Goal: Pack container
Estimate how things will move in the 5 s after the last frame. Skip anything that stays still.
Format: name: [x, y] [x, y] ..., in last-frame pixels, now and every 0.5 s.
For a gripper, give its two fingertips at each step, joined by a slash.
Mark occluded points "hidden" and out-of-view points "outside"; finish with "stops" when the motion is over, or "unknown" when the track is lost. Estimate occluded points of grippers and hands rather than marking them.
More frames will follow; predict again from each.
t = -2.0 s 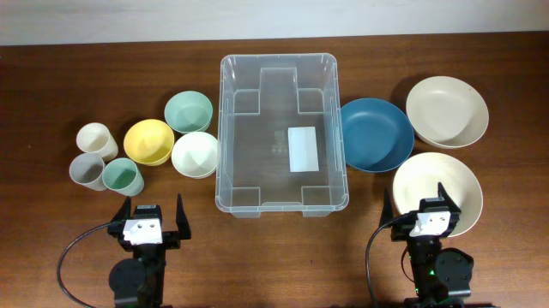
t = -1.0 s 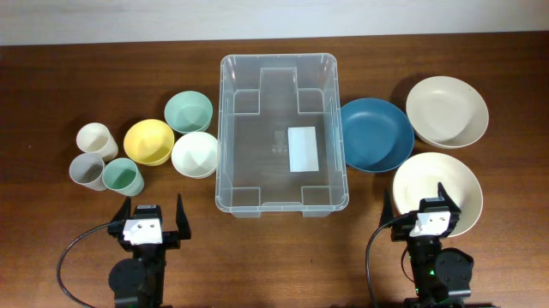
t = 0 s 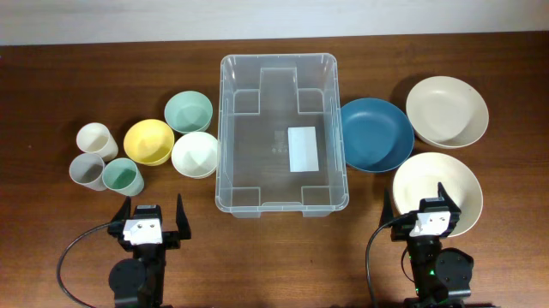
robot's left gripper: [130, 198]/[177, 196] [130, 198]/[177, 196] [130, 198]/[177, 196] [130, 198]/[177, 196] [130, 198]/[177, 196] [130, 198]/[177, 196] [130, 198]/[177, 196] [130, 198]/[177, 196] [130, 198]/[177, 196] [104, 188]/[157, 180] [33, 160]/[103, 143]

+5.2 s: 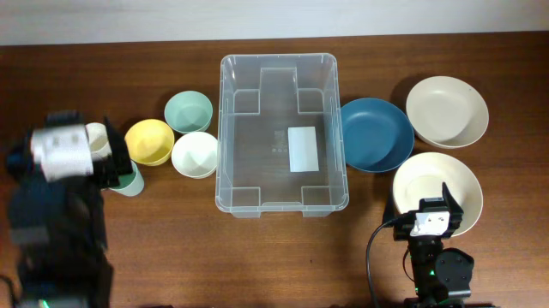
cream cup: [97, 141] [97, 141] [97, 141] [97, 141] [97, 141] [97, 141] [97, 141] [97, 141] [90, 136] [83, 131] hidden
robot's left gripper: [35, 129]/[105, 120] [70, 104]/[129, 106] [50, 140]/[97, 120] [79, 139]/[112, 123] [92, 131]/[103, 126] [102, 138]/[112, 133] [102, 137]/[112, 131] [102, 135]/[112, 130] [105, 134]/[108, 132] [97, 128]/[97, 128] [109, 36]/[109, 36]

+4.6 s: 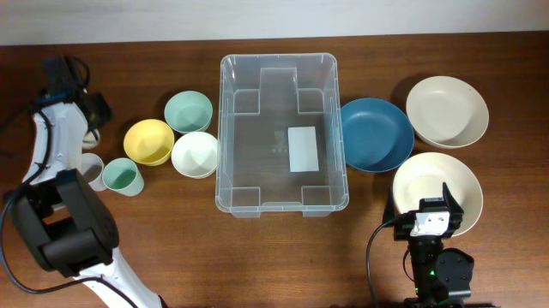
cream cup: [81, 130] hidden hidden hidden hidden hidden [307, 87] [308, 89] [304, 95] [299, 96] [298, 96]
robot's left gripper: [93, 120]/[93, 119] [131, 18]/[131, 18] [265, 35]/[265, 35] [309, 68]/[309, 68] [314, 77]/[314, 77] [317, 80]/[317, 80] [318, 86]/[319, 86] [319, 84]/[320, 85] [319, 86]/[319, 86] [315, 91]/[315, 91] [318, 71]/[318, 71]

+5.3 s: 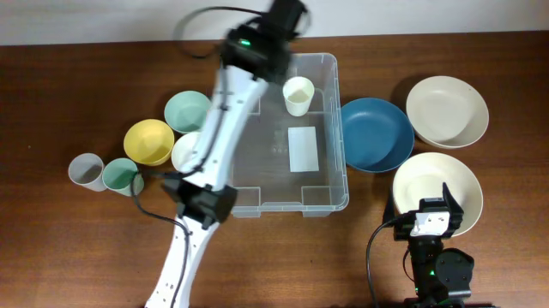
robot's left gripper: [259, 63]/[260, 63] [127, 70]/[138, 67] [103, 75]/[114, 70] [30, 60]/[48, 53] outside/[35, 101] [75, 150]/[99, 138] [118, 168]/[135, 159] [136, 169]/[153, 161] [138, 172]/[149, 167] [141, 175]/[143, 174] [137, 169]/[137, 169]

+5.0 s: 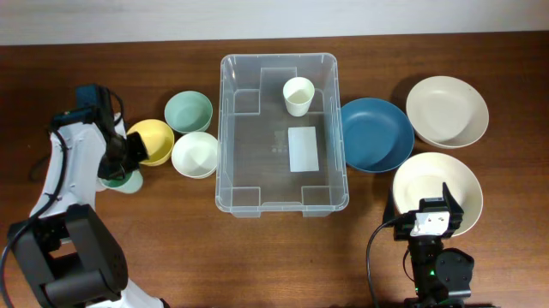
green cup: [121, 175] [144, 122] [274, 71] hidden hidden hidden hidden hidden hidden hidden hidden
robot's left gripper: [137, 169]/[137, 169] [164, 113]/[165, 113] [281, 73]/[282, 73] [302, 64]/[302, 64] [305, 75]/[306, 75] [305, 81]/[306, 82] [308, 70]/[308, 70] [293, 70]/[293, 71] [289, 87]/[290, 87] [270, 36]/[271, 36] outside

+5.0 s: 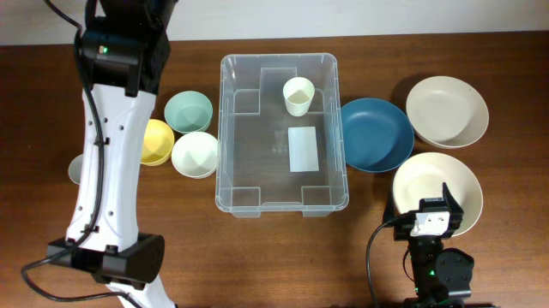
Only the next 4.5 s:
robot's left gripper: outside outside [266, 44]/[267, 44] [294, 83]/[295, 83] [303, 84]/[303, 84] [308, 83]/[309, 83] [303, 82]/[308, 85] [297, 75]/[311, 82] [222, 62]/[247, 68] [160, 68]/[192, 72]

